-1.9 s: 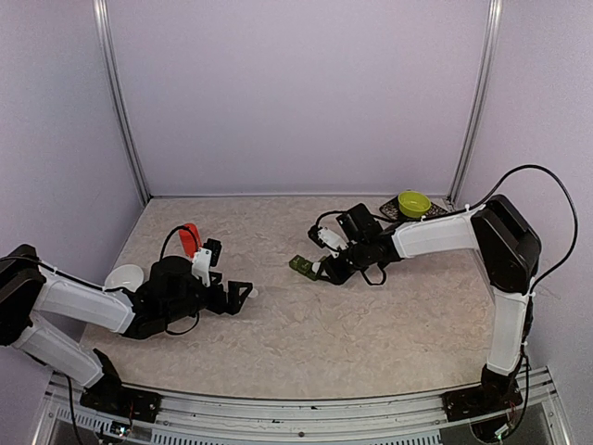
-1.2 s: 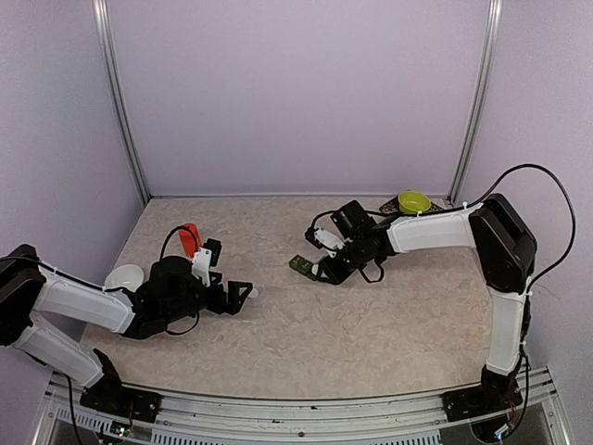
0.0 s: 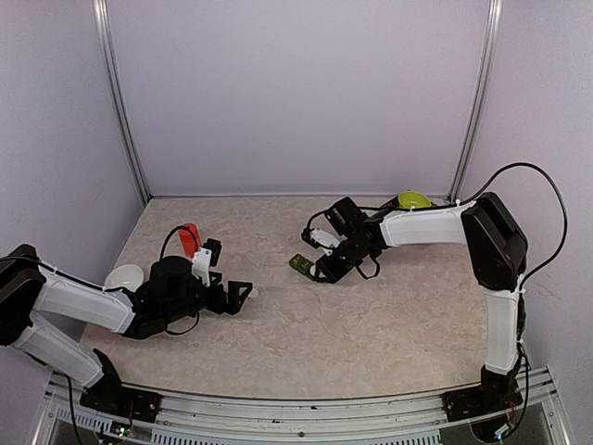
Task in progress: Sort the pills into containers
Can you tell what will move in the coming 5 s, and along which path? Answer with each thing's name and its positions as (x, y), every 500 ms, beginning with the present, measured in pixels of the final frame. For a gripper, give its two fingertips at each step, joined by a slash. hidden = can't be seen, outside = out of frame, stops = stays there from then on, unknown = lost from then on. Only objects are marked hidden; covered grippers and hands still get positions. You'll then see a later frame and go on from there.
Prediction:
white pill bottle: (318, 270) (318, 270) (320, 270) (320, 269) (330, 260) (342, 249) (356, 240) (375, 237) (387, 236) (382, 239) (376, 244)
robot's left gripper: (221, 276)/(250, 285) (220, 275)/(250, 284) (221, 275)/(250, 284) (221, 275)/(250, 284) (221, 275)/(250, 284) (221, 275)/(250, 284) (230, 274)/(258, 283) (241, 276)/(269, 284) (240, 290)/(262, 296) (245, 291)/(260, 295) (248, 292)/(258, 294)
robot's right gripper: (317, 279)/(325, 273) (317, 279)/(324, 273) (318, 280)/(325, 273) (317, 274)/(324, 267) (320, 278)/(327, 271) (325, 270)/(332, 263) (351, 248)/(358, 237) (372, 243)/(378, 229) (375, 244)/(381, 231) (371, 248)/(376, 235) (368, 247)/(374, 234)

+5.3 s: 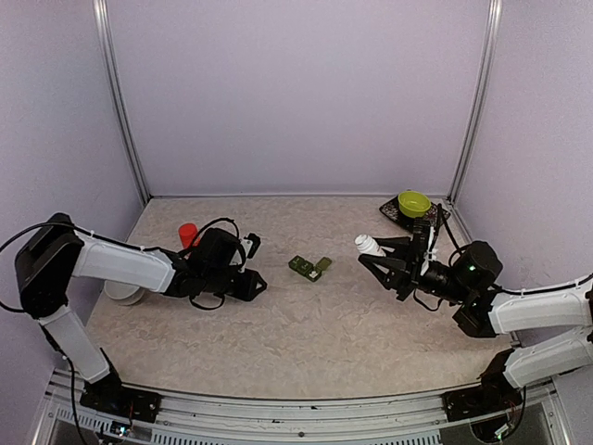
white pill bottle: (371, 248) (359, 268) (348, 268) (345, 263) (345, 262) (344, 261) (341, 262) (341, 261) (342, 267) (336, 279) (342, 271)
white bottle cap: hidden (309, 255) (320, 251) (328, 250) (329, 250) (330, 252) (331, 255) (331, 252) (331, 258) (325, 272) (332, 264)
robot's left gripper: (256, 283)/(265, 286) (299, 257)/(307, 260) (315, 249)/(321, 252) (324, 246)/(329, 248) (322, 247)/(328, 249) (325, 249)/(331, 251) (325, 252)/(332, 254) (325, 250)/(332, 252) (329, 256)/(333, 262) (331, 270)/(331, 285) (312, 249)/(316, 282)
robot's right gripper: (361, 256)/(365, 243) (349, 281)/(351, 266) (338, 278)/(340, 262) (334, 272)/(338, 256) (333, 271)/(337, 255) (332, 271)/(336, 255) (329, 271)/(334, 255) (327, 267)/(335, 251) (329, 277)/(334, 261) (327, 295)/(327, 280) (334, 283)/(336, 269)

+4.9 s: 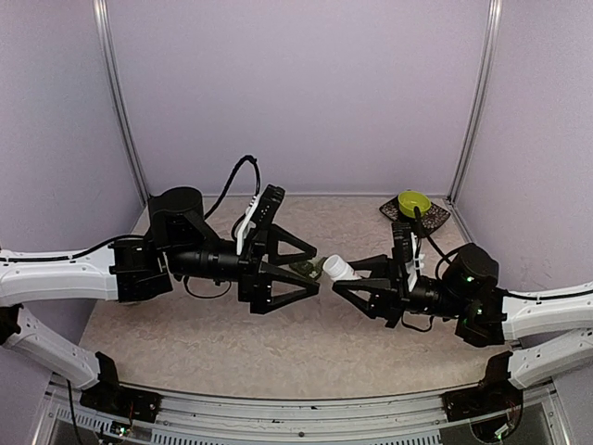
white pill bottle: (343, 273) (339, 259) (334, 248) (327, 251) (321, 254) (316, 259) (315, 259) (325, 247) (333, 243) (328, 248) (327, 248)
white bottle cap: (333, 265) (329, 251) (324, 240) (318, 242) (311, 246) (306, 251) (306, 250) (315, 238) (322, 234) (317, 239) (316, 239)
robot's left gripper: (316, 253)/(318, 288) (306, 232)/(319, 246) (314, 240)/(330, 251) (318, 238)/(333, 249) (318, 236)/(334, 248) (321, 236)/(338, 248) (322, 231)/(340, 245) (307, 217)/(323, 226) (313, 227)/(329, 236) (315, 229)/(330, 239) (316, 230)/(331, 240)
robot's right gripper: (334, 285)/(336, 271) (326, 273)/(330, 260) (323, 258)/(329, 246) (316, 261)/(322, 248) (311, 263)/(317, 250) (304, 269)/(309, 256) (298, 274)/(303, 261) (319, 252)/(326, 238) (319, 253)/(326, 239) (315, 257)/(322, 243) (315, 257)/(322, 243)

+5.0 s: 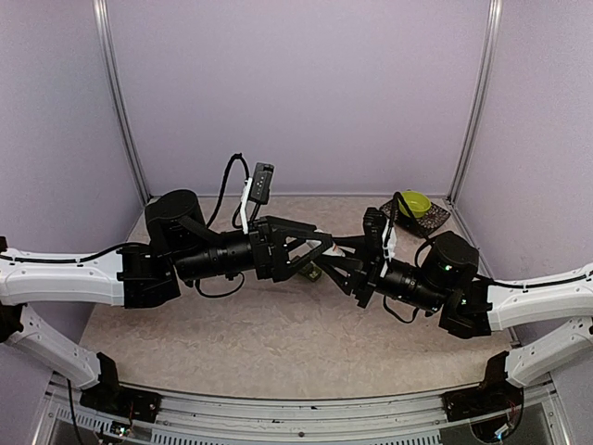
white pill bottle: (327, 248) (325, 248) (313, 258) (315, 254) (323, 253) (331, 251) (332, 250) (328, 251) (328, 256) (330, 261) (333, 260)
white bottle cap: (316, 239) (314, 239) (302, 250) (304, 246) (311, 245) (318, 244) (320, 241) (317, 244) (316, 250) (316, 256) (319, 254)
robot's left gripper: (316, 230)/(331, 240) (317, 231)/(332, 241) (319, 235)/(336, 247) (314, 227)/(334, 235) (309, 236)/(329, 236) (318, 244)/(330, 244) (320, 243)/(328, 244) (320, 246)/(325, 253) (316, 240)/(326, 247) (315, 244)/(327, 244) (315, 250)/(327, 249)
robot's right gripper: (315, 257)/(322, 243) (313, 258)/(320, 244) (302, 266)/(309, 252) (303, 266)/(309, 252) (317, 258)/(325, 243) (319, 258)/(327, 244) (319, 257)/(327, 242) (317, 264)/(322, 250) (317, 276)/(322, 261) (321, 272)/(327, 257) (322, 268)/(329, 253)

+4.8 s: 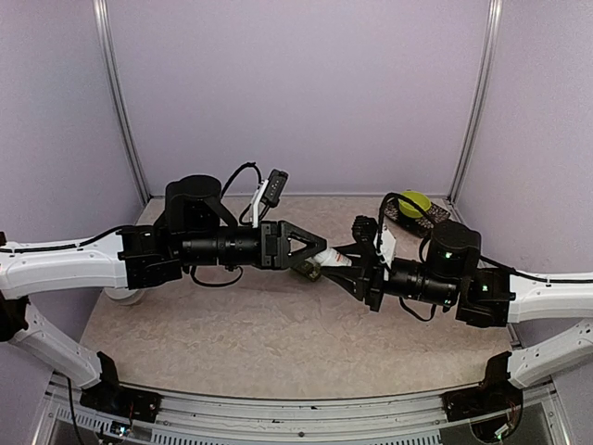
white pill bottle: (333, 260) (333, 260) (334, 260) (336, 260) (331, 259) (292, 250) (259, 245) (242, 245) stops
white bottle cap: (319, 254) (320, 253) (322, 252) (324, 251) (319, 250) (283, 243) hidden hidden hidden hidden (237, 241)
robot's left gripper: (315, 245)/(325, 244) (319, 249)/(326, 249) (322, 250)/(327, 253) (323, 251)/(327, 255) (318, 247)/(322, 251) (277, 240)/(286, 242) (248, 237)/(258, 239) (230, 230)/(240, 232) (232, 241)/(242, 242) (228, 237)/(249, 240) (258, 230)/(281, 234)
robot's right gripper: (322, 269)/(329, 254) (323, 268)/(329, 252) (323, 270)/(329, 255) (325, 271)/(330, 257) (321, 279)/(337, 244) (328, 276)/(352, 238) (336, 273)/(363, 238) (337, 282)/(364, 248) (331, 288)/(358, 254) (329, 283)/(356, 253) (333, 261)/(355, 256)

